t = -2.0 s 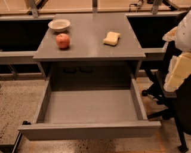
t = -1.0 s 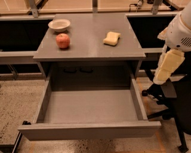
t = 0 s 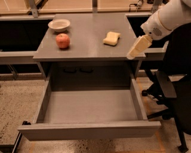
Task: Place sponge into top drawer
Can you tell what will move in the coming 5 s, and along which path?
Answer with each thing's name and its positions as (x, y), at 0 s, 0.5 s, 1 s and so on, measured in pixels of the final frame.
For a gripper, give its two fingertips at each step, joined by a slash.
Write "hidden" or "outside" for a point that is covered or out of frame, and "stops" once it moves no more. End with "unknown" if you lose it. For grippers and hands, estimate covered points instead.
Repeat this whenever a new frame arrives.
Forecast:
robot gripper: (129, 57)/(141, 27) (125, 56)/(138, 28) (120, 56)/(135, 31) (115, 54)/(131, 32) (111, 49)/(127, 31) (109, 49)/(125, 32) (105, 49)/(120, 33) (104, 47)/(117, 33) (104, 45)/(116, 33) (105, 43)/(114, 33) (106, 41)/(112, 34)

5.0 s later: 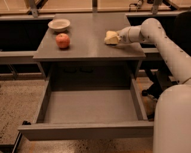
yellow sponge: (112, 37) (117, 37) (125, 38) (130, 45) (130, 51) (124, 56) (116, 66) (111, 75) (107, 84) (103, 92) (103, 98)
robot gripper: (106, 41)/(112, 34) (112, 41)/(118, 33) (120, 42)/(125, 34) (125, 49)/(130, 40) (127, 56)/(130, 47) (122, 61)/(124, 51) (116, 72)/(116, 60) (112, 81)/(111, 69) (108, 90)/(106, 79) (105, 98)/(103, 87) (104, 104)/(102, 92)

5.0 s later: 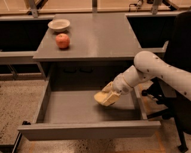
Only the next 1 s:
yellow sponge: (103, 98) (104, 102) (104, 104)
robot gripper: (104, 104)/(102, 92) (105, 108)/(103, 96) (106, 112)/(104, 97)

